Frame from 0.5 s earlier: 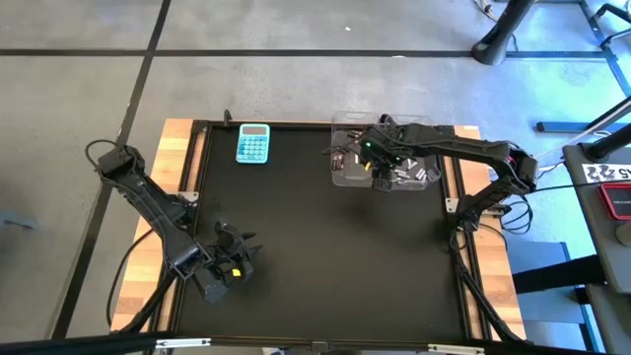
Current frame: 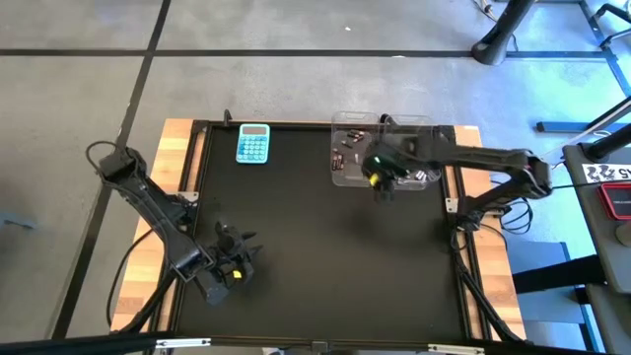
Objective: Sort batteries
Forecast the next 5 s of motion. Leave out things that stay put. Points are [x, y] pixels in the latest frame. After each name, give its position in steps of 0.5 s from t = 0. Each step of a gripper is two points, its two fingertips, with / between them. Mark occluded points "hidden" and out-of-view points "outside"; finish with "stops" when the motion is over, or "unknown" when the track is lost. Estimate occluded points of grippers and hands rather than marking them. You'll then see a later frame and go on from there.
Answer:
left gripper: [256, 234]/[263, 246] [251, 213]/[254, 224] [246, 192]/[245, 203] [253, 175]/[250, 180] [239, 177]/[238, 182] [247, 195]/[247, 198] stops
right gripper: [346, 161]/[352, 146] [378, 177]/[382, 168] [410, 192]/[411, 190] [409, 201]/[409, 199] [401, 203]/[401, 201] [395, 204]/[395, 202] [394, 201]/[394, 199] stops

